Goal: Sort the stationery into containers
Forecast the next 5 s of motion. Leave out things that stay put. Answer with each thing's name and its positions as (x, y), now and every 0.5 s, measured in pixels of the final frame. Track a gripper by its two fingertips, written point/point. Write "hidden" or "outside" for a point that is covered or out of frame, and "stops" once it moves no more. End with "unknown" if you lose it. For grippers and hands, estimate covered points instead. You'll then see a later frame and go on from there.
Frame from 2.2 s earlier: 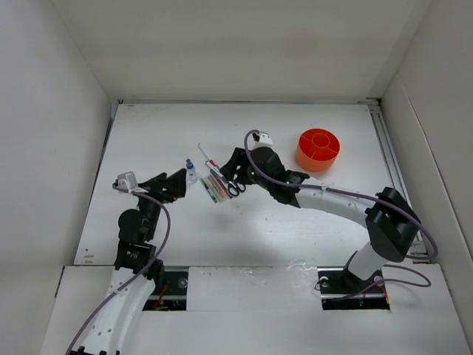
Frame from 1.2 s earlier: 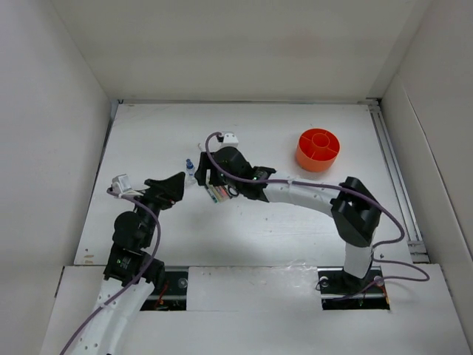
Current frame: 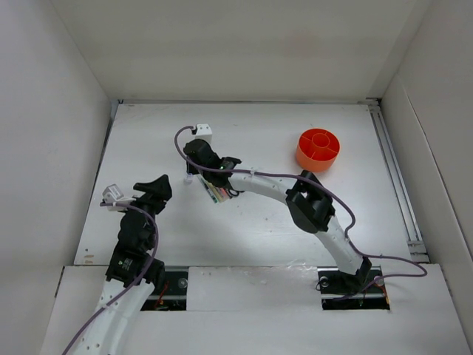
small clear bottle with blue cap: (189, 172) (254, 120) (300, 106) (317, 120) (321, 121) (323, 131) (311, 138) stops
left gripper: (155, 180)/(167, 175) (179, 179)/(192, 176) (198, 181)/(210, 180) (207, 183)/(219, 183) (207, 183)/(219, 183) (207, 183)/(219, 183) (206, 182)/(218, 183) (198, 180)/(210, 179) (195, 180)/(208, 179) (199, 180)/(211, 180) (205, 178)/(217, 179)
right gripper: (187, 172)/(194, 173) (253, 118)/(258, 124) (298, 102)/(303, 109) (313, 114)/(319, 121) (318, 115)/(324, 123) (317, 128)/(323, 135) (303, 123)/(312, 135) (258, 151)/(269, 157) (237, 179)/(245, 181) (240, 188)/(245, 192) (245, 189)/(249, 194)

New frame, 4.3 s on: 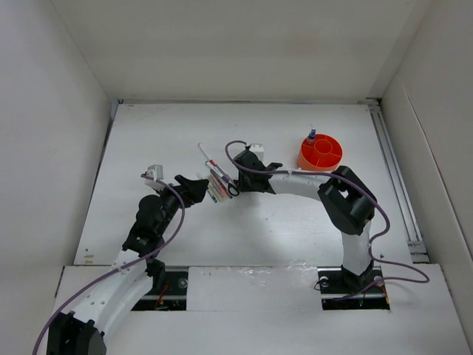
black-handled scissors: (232, 183) (235, 184) (237, 185) (240, 188) (236, 194) (231, 198) (228, 198) (227, 203) (233, 208) (235, 205) (236, 201)
left gripper: (197, 180)/(209, 180) (203, 179)/(214, 180) (209, 177)/(219, 179) (215, 175)/(225, 178) (220, 173)/(228, 175) (220, 173)/(228, 174) (220, 170)/(227, 172) (224, 176)/(230, 177) (231, 180)/(238, 181) (229, 175)/(237, 177) (227, 170)/(235, 172)
right gripper: (238, 187)/(243, 191) (243, 188)/(247, 193) (248, 190)/(251, 195) (253, 193)/(256, 200) (249, 197)/(253, 205) (244, 201)/(248, 208) (239, 202)/(244, 209) (232, 199)/(247, 209) (228, 205)/(242, 214) (229, 200)/(240, 207) (231, 195)/(238, 200)

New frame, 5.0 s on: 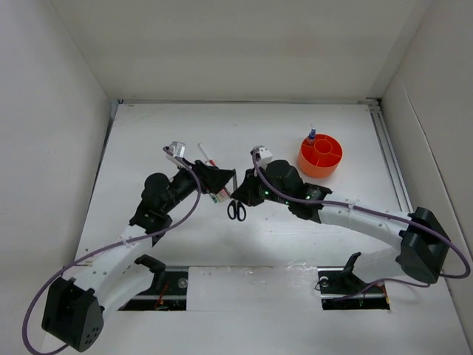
black-handled scissors: (236, 201) hidden hidden hidden hidden hidden hidden hidden hidden (326, 152) (326, 152)
left gripper: (227, 170)/(235, 172) (227, 172)/(236, 173) (228, 173)/(236, 175) (229, 174)/(237, 176) (229, 175)/(238, 177) (229, 176)/(238, 178) (229, 176)/(238, 178) (229, 176)/(238, 178) (229, 177)/(238, 179) (212, 171)/(223, 171) (193, 169)/(208, 168)
right gripper: (231, 195)/(238, 200) (273, 176)/(278, 180) (314, 156)/(319, 160) (329, 147)/(334, 152) (322, 150)/(327, 156) (318, 154)/(323, 159) (314, 156)/(319, 162) (309, 159)/(316, 166) (304, 161)/(315, 171) (270, 163)/(281, 170) (230, 159)/(241, 164)

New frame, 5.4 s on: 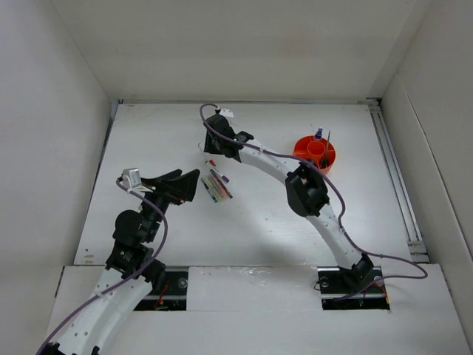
white marker with red cap: (207, 155) (207, 155) (210, 155) (213, 155) (213, 155) (213, 155) (217, 155) (246, 155) (256, 171) stops
left gripper: (181, 170)/(200, 170) (182, 171)/(200, 171) (182, 172)/(201, 171) (185, 172)/(203, 171) (188, 172)/(207, 172) (188, 172)/(207, 172) (188, 172)/(207, 172) (189, 172)/(208, 172) (191, 172)/(210, 172) stops
right gripper: (205, 151)/(217, 154) (205, 157)/(216, 159) (207, 160)/(215, 162) (228, 168)/(239, 171) (230, 160)/(242, 164) (205, 157)/(218, 159) (213, 163)/(220, 165) (241, 163)/(249, 164) (249, 178)/(260, 180) (247, 175)/(261, 178) (250, 170)/(261, 172)

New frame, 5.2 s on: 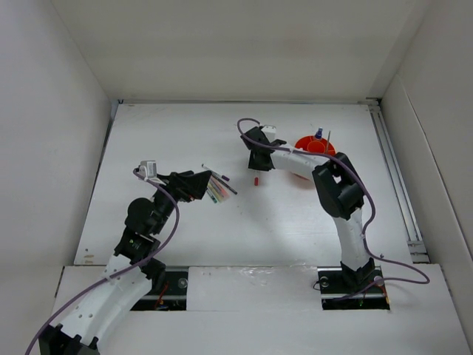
white marker with red cap: (257, 172) (259, 171) (267, 155) hidden hidden hidden hidden hidden hidden hidden hidden
right gripper: (252, 168)/(261, 169) (256, 165)/(263, 165) (267, 147)/(274, 150) (312, 126)/(318, 131) (305, 134)/(311, 138) (298, 139)/(304, 143) (300, 136)/(306, 141) (294, 142)/(302, 147) (288, 148)/(297, 152) (282, 154)/(292, 157) (269, 156)/(280, 158)

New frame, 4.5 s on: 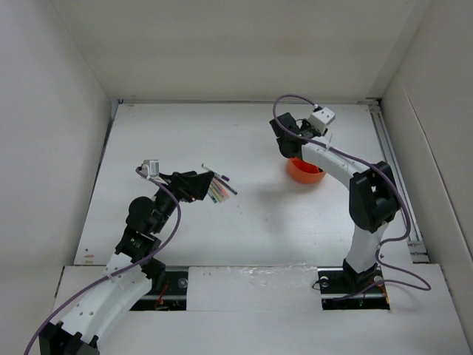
white marker with purple cap: (216, 172) (216, 172) (216, 173) (216, 173) (216, 173) (216, 173) (216, 173) (216, 172) (230, 169) (249, 165) (271, 155)
thin dark pen: (223, 183) (223, 183) (223, 183) (223, 183) (223, 183) (223, 183) (223, 183) (218, 188) (208, 191) (202, 193) (202, 193)
set of pastel highlighters: (214, 189) (214, 189) (214, 189) (214, 189) (214, 189) (214, 189) (214, 189) (211, 192) (201, 195) (194, 197) (194, 197)
right gripper: (282, 154)/(292, 157) (270, 156)/(280, 158) (258, 158)/(268, 160) (245, 160)/(257, 162) (233, 162)/(245, 163) (220, 165)/(233, 165) (208, 167)/(222, 166) (209, 167)/(217, 167) (226, 163)/(233, 164) (255, 157)/(262, 159) (304, 143)/(311, 149)

